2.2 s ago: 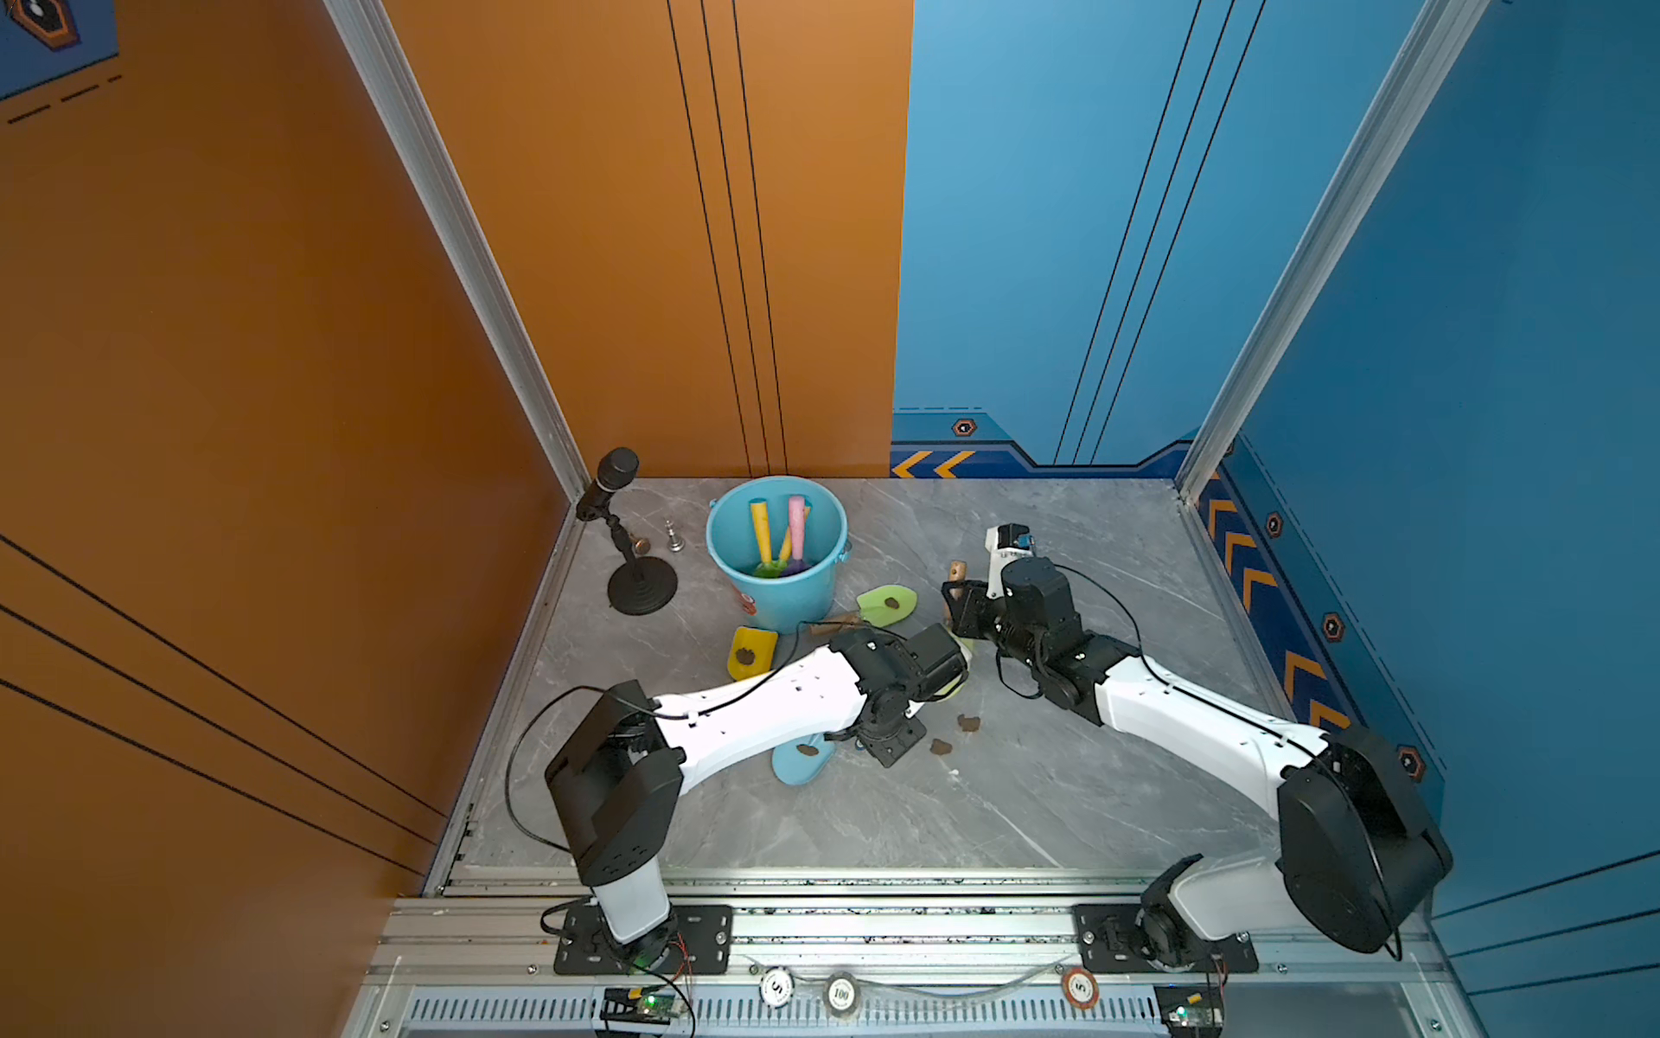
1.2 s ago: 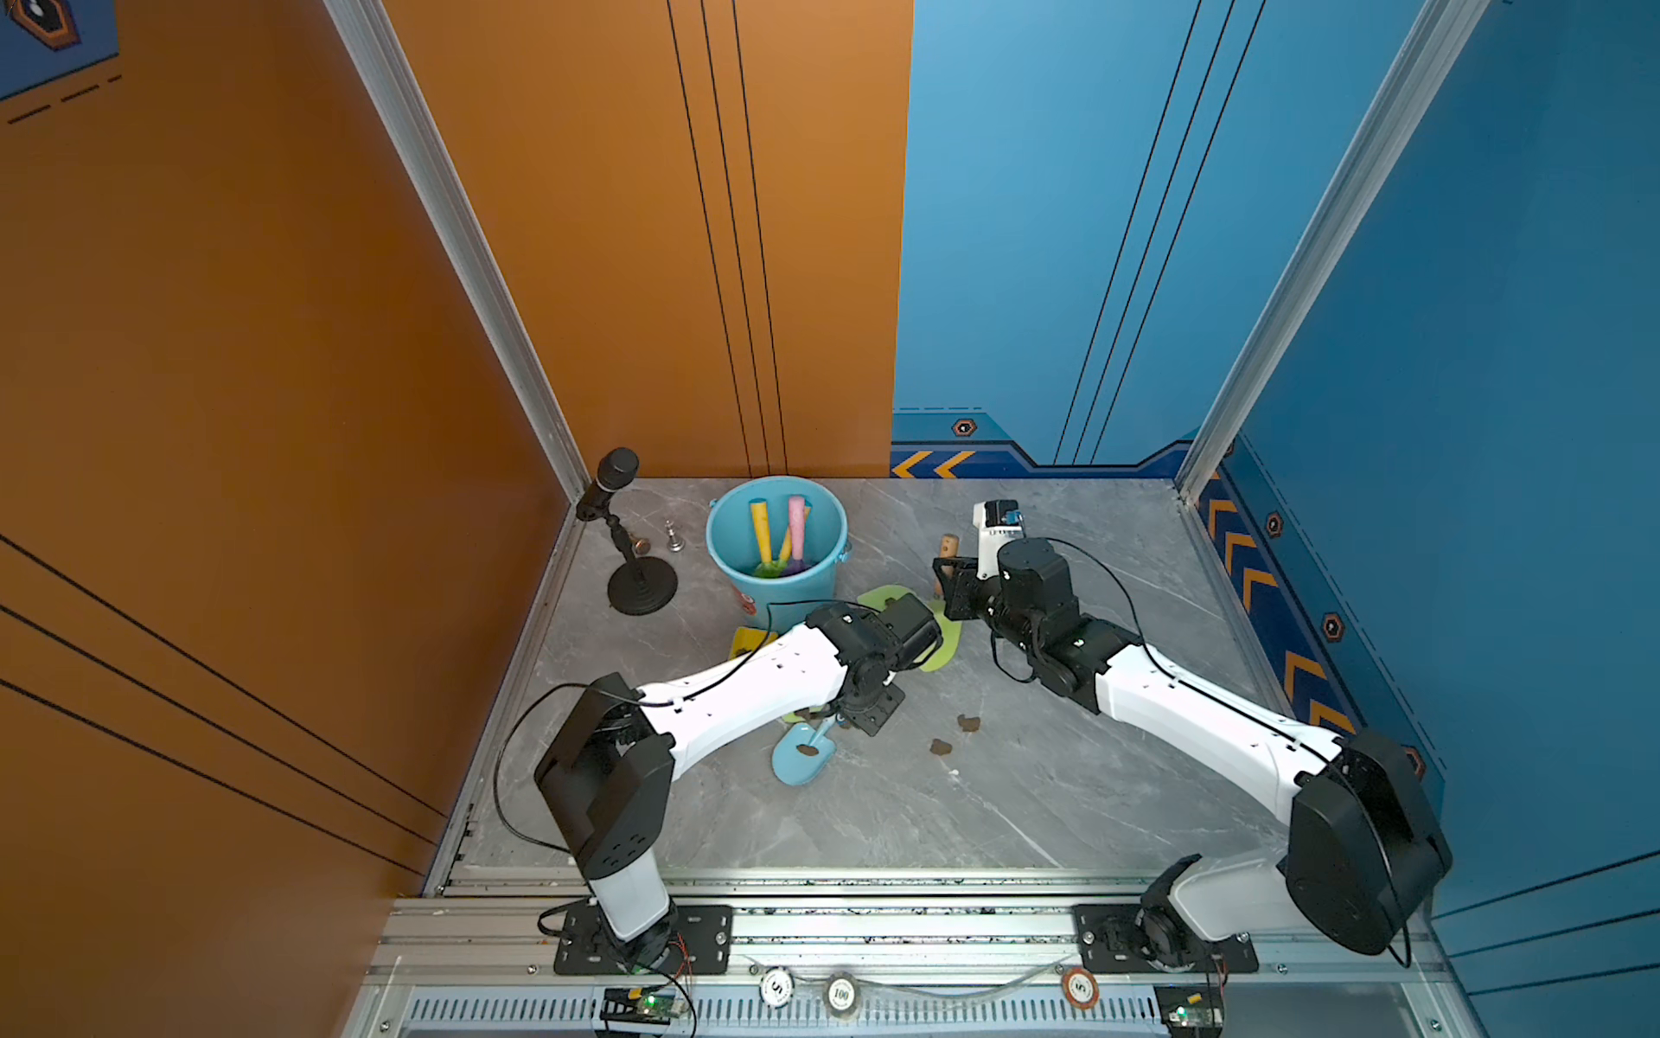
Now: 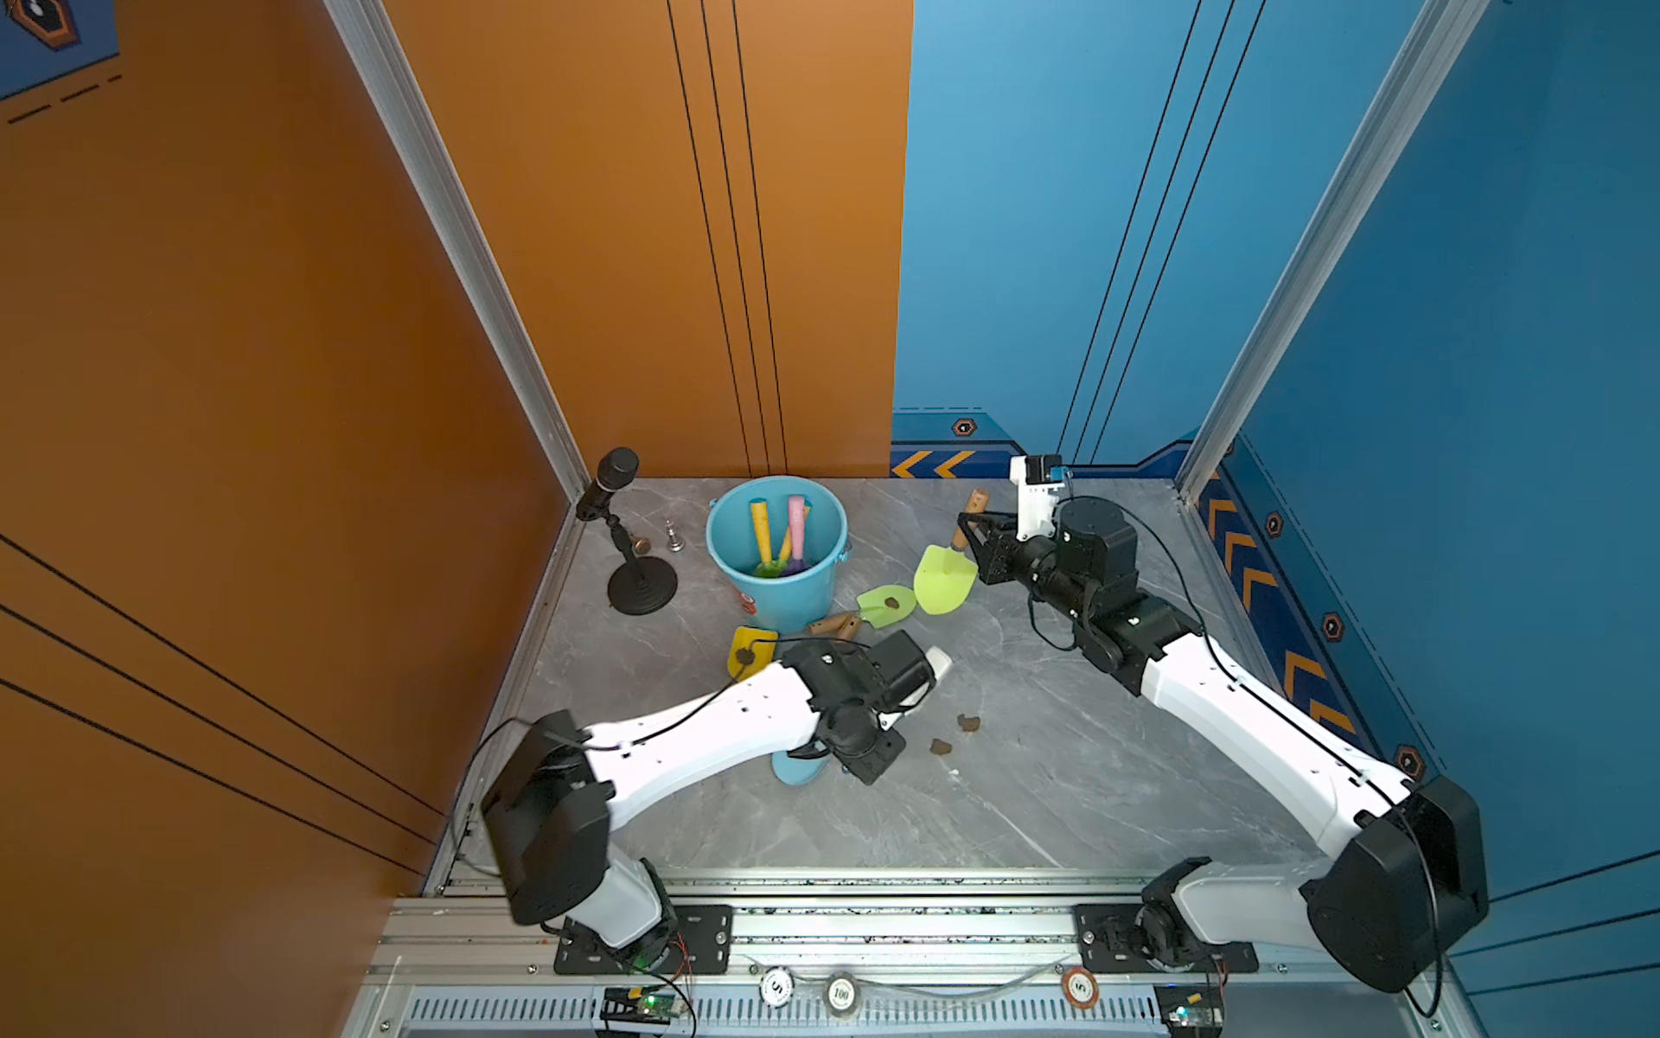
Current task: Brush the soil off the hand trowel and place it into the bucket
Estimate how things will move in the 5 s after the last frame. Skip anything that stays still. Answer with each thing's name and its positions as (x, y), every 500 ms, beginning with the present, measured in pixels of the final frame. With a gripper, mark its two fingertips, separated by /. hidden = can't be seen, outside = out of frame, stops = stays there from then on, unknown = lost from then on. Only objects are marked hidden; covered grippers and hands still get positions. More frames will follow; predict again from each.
pointed green trowel with wooden handle: (952, 558) (929, 555) (947, 610) (929, 602) (913, 602) (894, 565) (836, 486) (802, 519) (767, 551) stops
white brush with blue handle: (910, 693) (864, 641) (861, 625) (887, 706) (863, 678) (890, 714) (762, 627) (732, 623) (701, 618) (735, 635) (801, 672)
robot's left gripper: (862, 744)/(872, 754) (864, 713)/(872, 716) (864, 716)/(866, 720) (879, 790)/(880, 794) (855, 749)/(855, 757) (885, 824)/(889, 828) (740, 678)/(753, 679) (710, 681)/(724, 681) (713, 675)/(727, 675) (727, 690)/(741, 691) (794, 735)/(806, 741)
robot's right gripper: (961, 518)/(973, 517) (941, 523)/(944, 511) (956, 591)/(952, 570) (928, 578)/(922, 557) (923, 580)/(915, 559) (891, 548)/(885, 528) (801, 419)/(810, 409) (744, 492)/(754, 485) (745, 504)/(768, 491) (823, 518)/(855, 507) (867, 681)/(898, 683)

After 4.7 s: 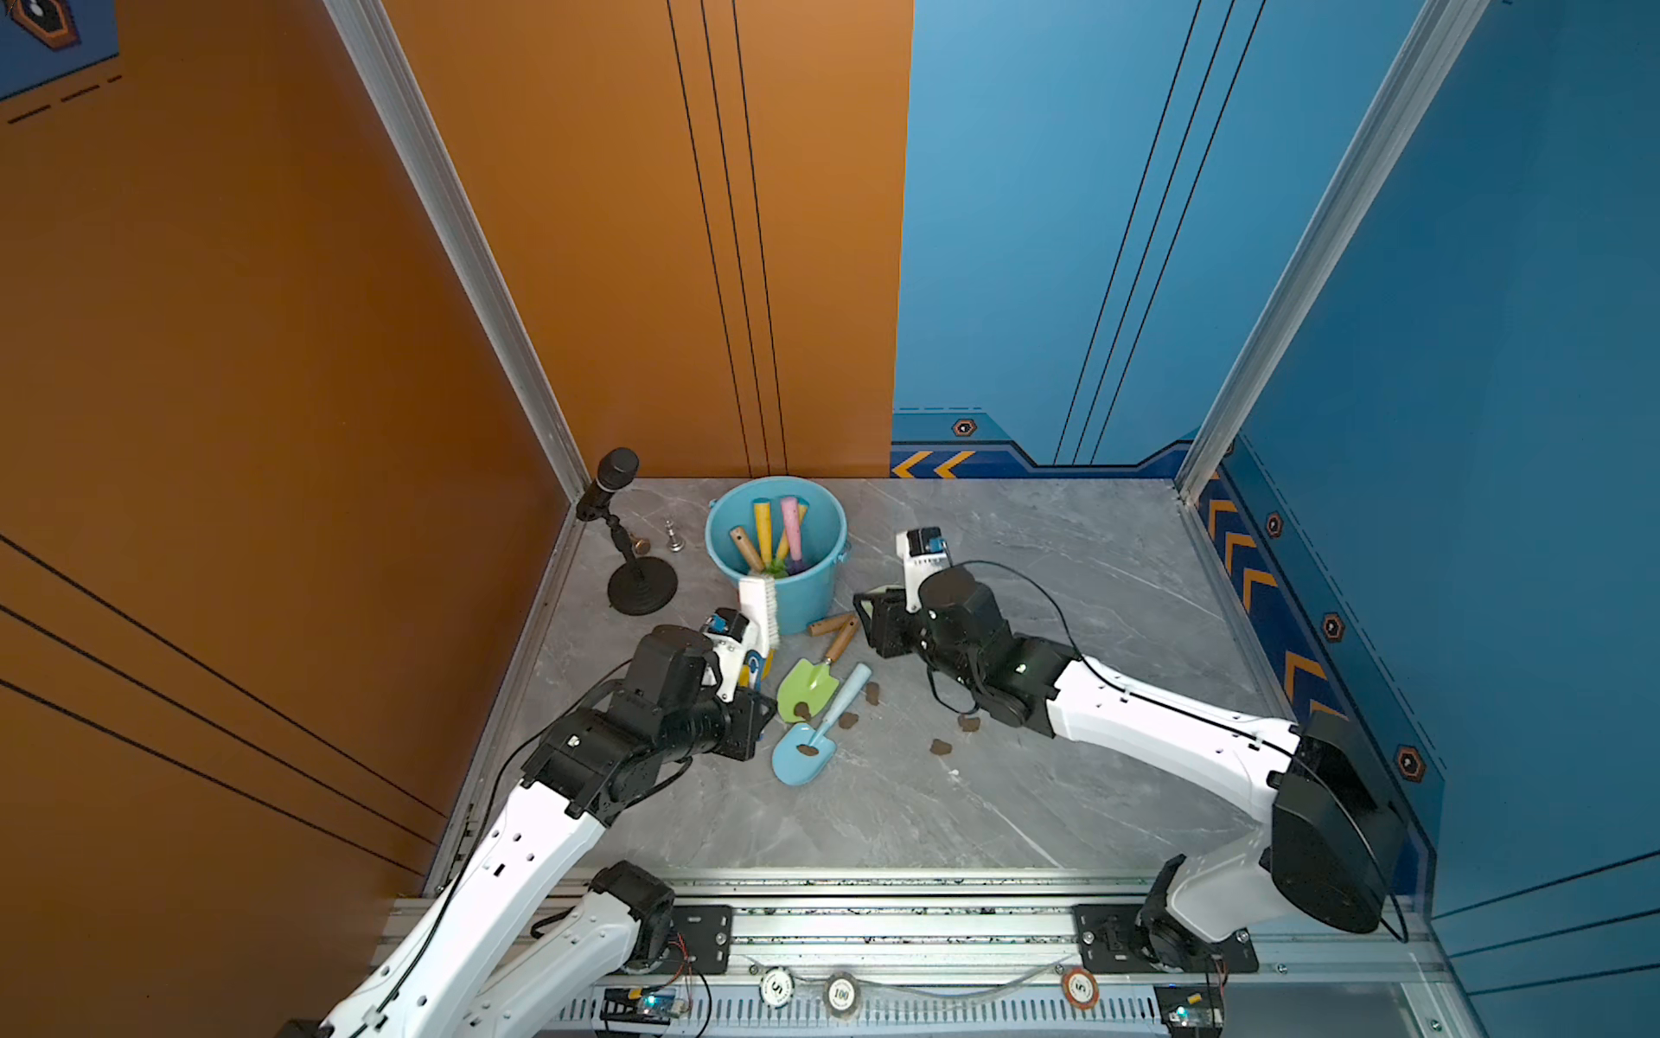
light blue trowel: (814, 737) (814, 737) (814, 737) (831, 723) (859, 699) (885, 674) (904, 646) (922, 617) (936, 590) (930, 577) (906, 608)
white brush with blue handle: (755, 644) (800, 672) (797, 671) (806, 674) (822, 682) (835, 688) hidden hidden hidden (879, 674) (859, 631)
robot's left gripper: (763, 705)/(775, 708) (792, 733)/(804, 739) (790, 731)/(802, 737) (787, 728)/(799, 734) (785, 727)/(797, 733) (830, 749)/(841, 759) (873, 731)/(883, 740) (865, 745)/(876, 755) (869, 744)/(879, 754) (847, 722)/(859, 728) (857, 703)/(862, 702)
robot's right gripper: (856, 599)/(887, 595) (858, 688)/(889, 692) (845, 673)/(875, 679) (851, 670)/(863, 673) (856, 656)/(867, 660) (908, 569)/(920, 570) (957, 550)/(970, 551) (951, 545)/(964, 545) (936, 529)/(950, 528) (937, 498)/(948, 496) (905, 527)/(905, 516)

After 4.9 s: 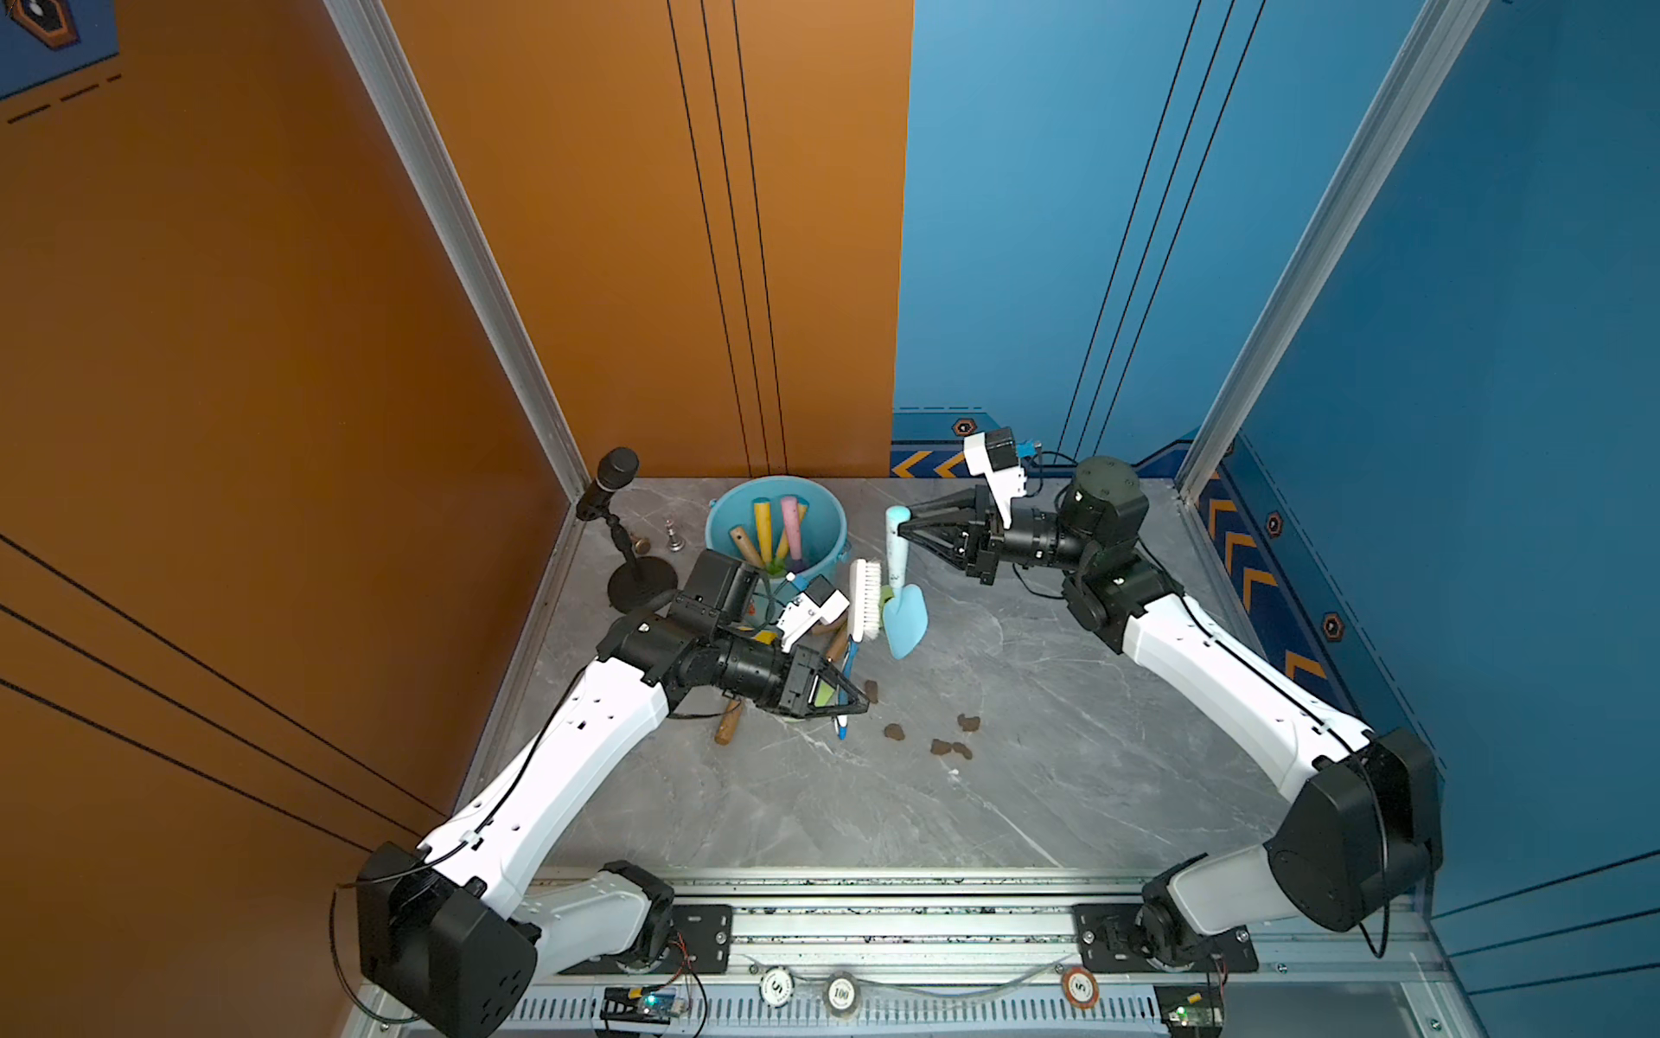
light blue trowel: (903, 592) (921, 672) (1006, 641) (1006, 641) (1010, 643) (1019, 646) (982, 574) (941, 540) (927, 529) (931, 519) (936, 514)
white brush with blue handle: (859, 631) (859, 633) (864, 638) (900, 685) (907, 695) (910, 701) (884, 665) (873, 625) (902, 635) (917, 646) (914, 610)
robot's left gripper: (859, 705)/(865, 705) (862, 712)/(865, 712) (866, 710)/(872, 709) (884, 755)/(893, 759) (889, 767)/(898, 773) (889, 770)/(898, 776) (870, 730)/(878, 732) (875, 710)/(879, 710) (905, 689)/(909, 688) (923, 730)/(928, 729) (923, 680)/(925, 680)
robot's right gripper: (902, 525)/(903, 515) (908, 495)/(907, 490) (944, 442)/(954, 441) (1013, 536)/(1041, 546) (1010, 592)/(1042, 601) (1023, 600)/(1033, 603) (977, 514)/(986, 513) (934, 480)/(935, 472) (910, 489)/(909, 478) (911, 476)/(909, 463) (907, 474)/(905, 460)

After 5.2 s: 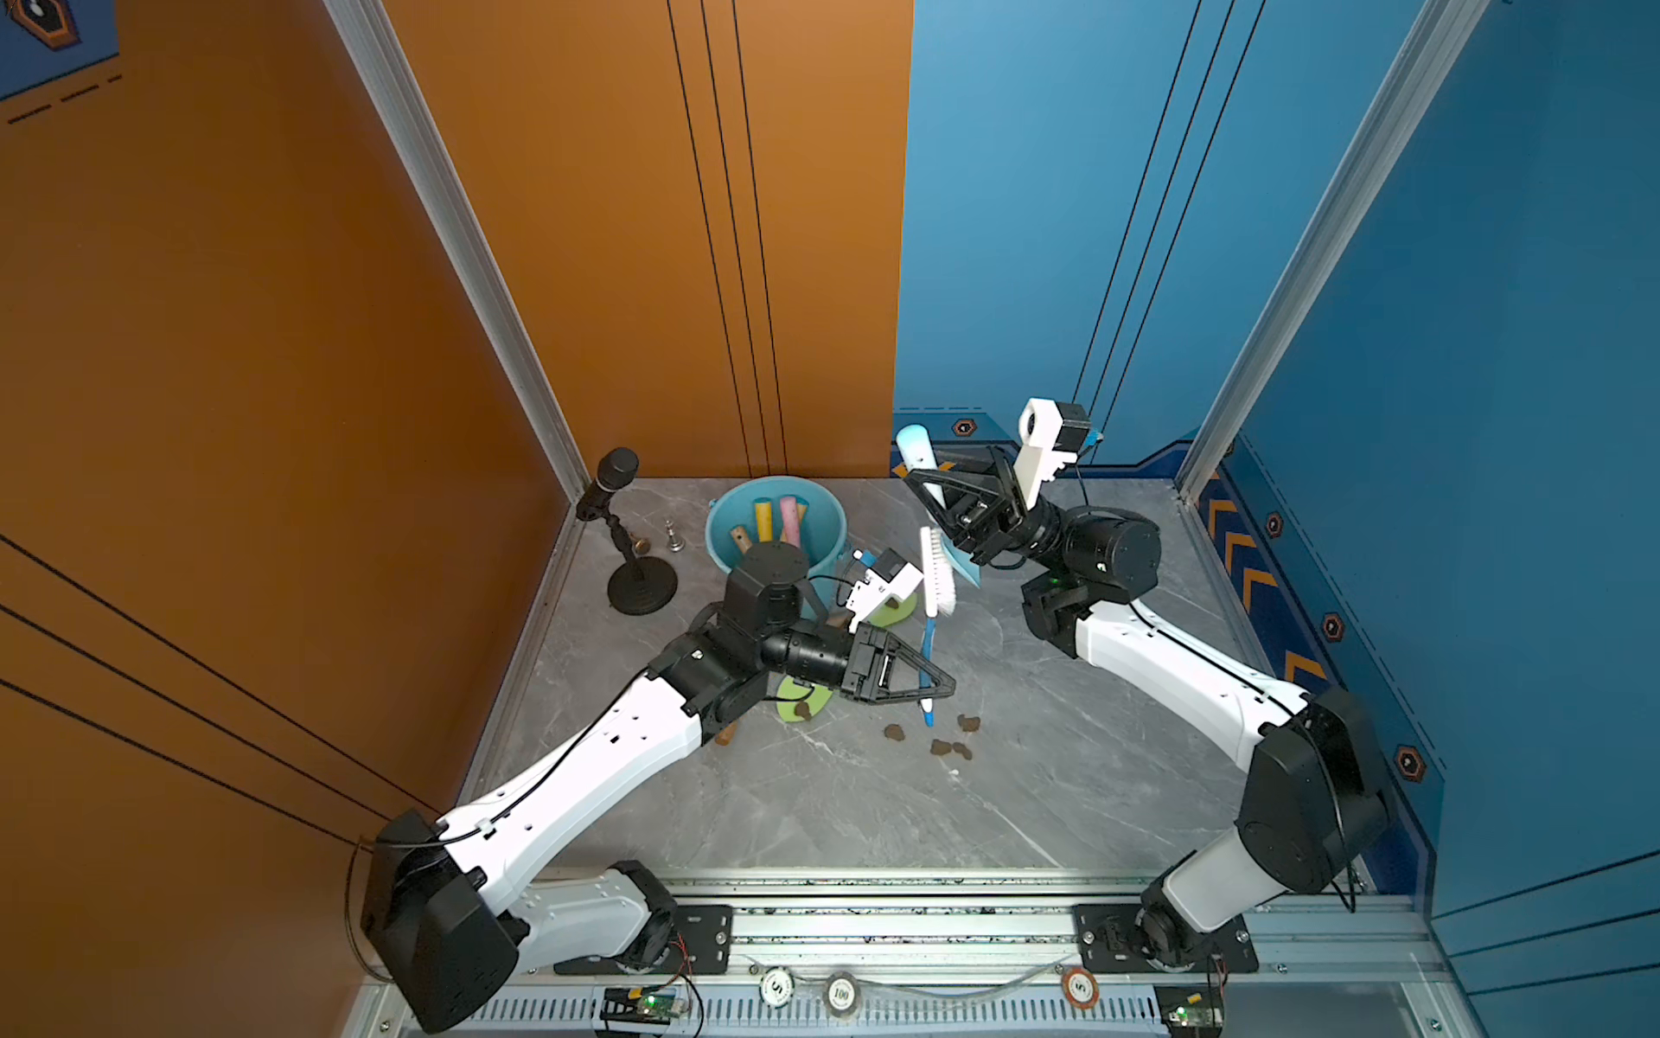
light blue trowel: (939, 511) (876, 492) (813, 485) (770, 498) (764, 514) (765, 537) (763, 553) stops
white brush with blue handle: (934, 610) (823, 623) (730, 636) (690, 651) stops
robot's left gripper: (950, 692)/(953, 691) (892, 732)/(901, 731) (727, 689)/(741, 688) (708, 714)/(722, 713) stops
robot's right gripper: (909, 470)/(907, 455) (872, 436)/(875, 424) (786, 444)/(799, 439) (756, 427)/(770, 425) (754, 455)/(767, 454) (750, 479)/(777, 475) (747, 478)/(799, 467) (820, 488)/(880, 477) (864, 607)/(905, 613) (843, 630)/(874, 641) (835, 623)/(853, 631)

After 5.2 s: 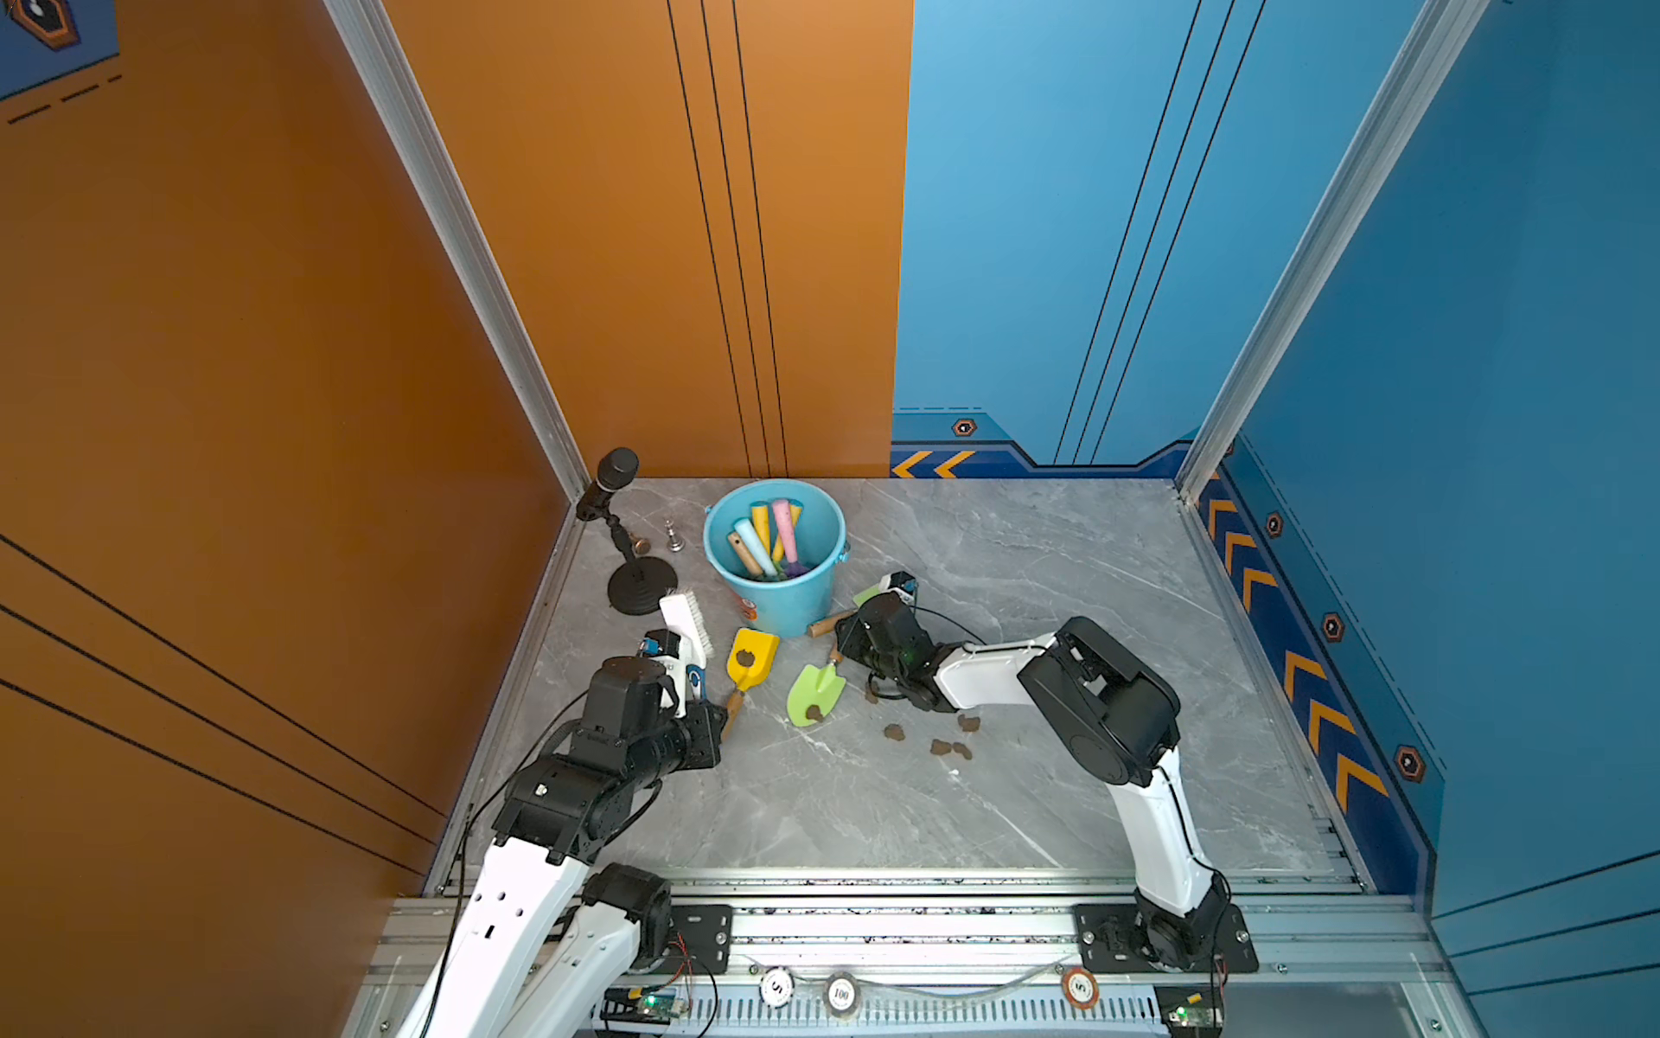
broad green trowel with wooden handle: (822, 680) (838, 685) (874, 633) (926, 618) (942, 605) (941, 606) (929, 594) (931, 585) (931, 559) (923, 545) (931, 584)
white brush with blue handle: (690, 657) (690, 657) (788, 685) (903, 638) (910, 664) (916, 644) hidden (903, 641) (912, 682) (839, 639) (845, 638)
robot's left gripper: (712, 716)/(725, 714) (713, 717)/(727, 715) (779, 750)/(792, 756) (848, 690)/(859, 700) (858, 719)/(866, 731) (852, 679)/(860, 690) (869, 731)/(875, 744) (837, 674)/(846, 685) (856, 737)/(865, 749) (821, 694)/(830, 696) (848, 714)/(851, 715)
robot's right gripper: (839, 624)/(852, 631) (847, 626)/(856, 631) (876, 565)/(885, 568) (905, 552)/(914, 550) (921, 551)/(931, 549) (921, 543)/(930, 540) (921, 533)/(930, 531) (921, 527)/(930, 523) (927, 502)/(935, 497) (923, 476)/(923, 464) (929, 564)/(920, 546)

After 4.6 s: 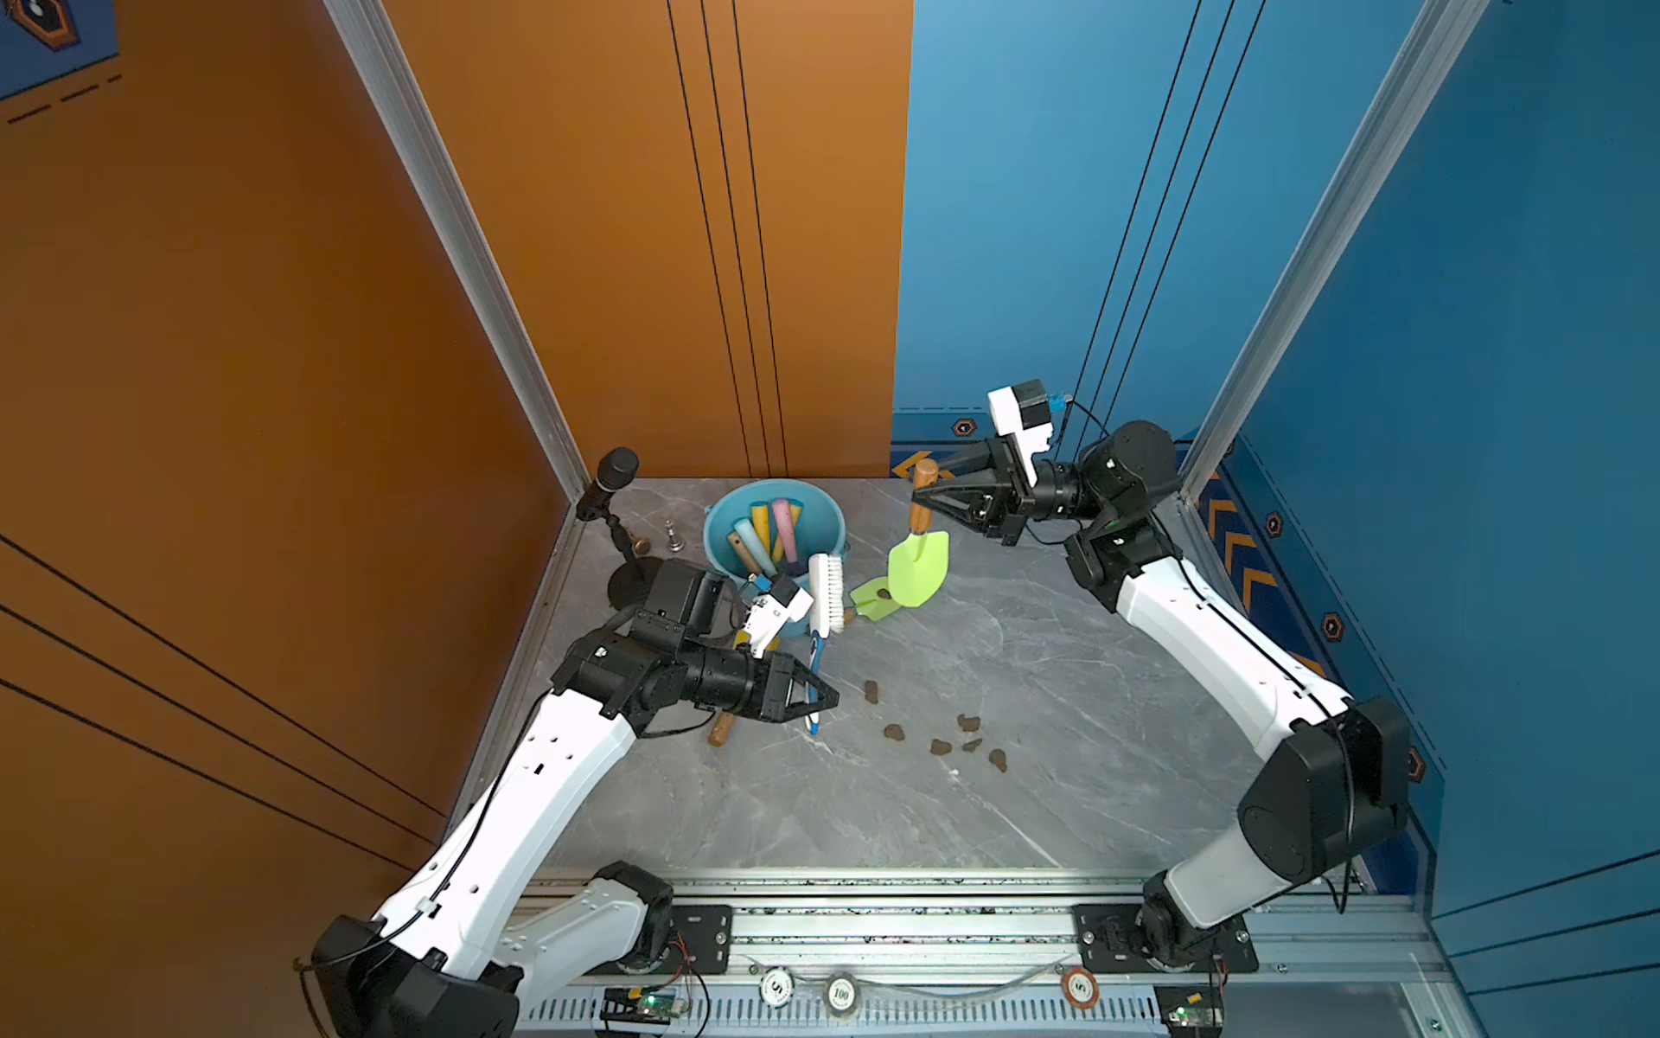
broad green trowel with wooden handle: (921, 542) (934, 594) (931, 616) (945, 634) (952, 643) (934, 628) (854, 523) (790, 502) (779, 523) (780, 544) (778, 550)
white brush with blue handle: (822, 628) (851, 641) (885, 668) (924, 717) (933, 724) (939, 742) (751, 630) (689, 651) stops
robot's left gripper: (829, 700)/(837, 701) (853, 722)/(855, 724) (883, 752)/(884, 754) (899, 777)/(901, 779) (899, 770)/(899, 776) (910, 813)/(915, 819) (743, 690)/(757, 692) (694, 713)/(708, 713) stops
robot's right gripper: (914, 492)/(911, 478) (927, 570)/(917, 552) (923, 592)/(912, 573) (937, 613)/(924, 592) (935, 623)/(921, 602) (920, 614)/(909, 593) (823, 481)/(829, 464) (765, 457)/(774, 445) (757, 486)/(765, 476) (755, 494)/(769, 479) (753, 514)/(793, 474)

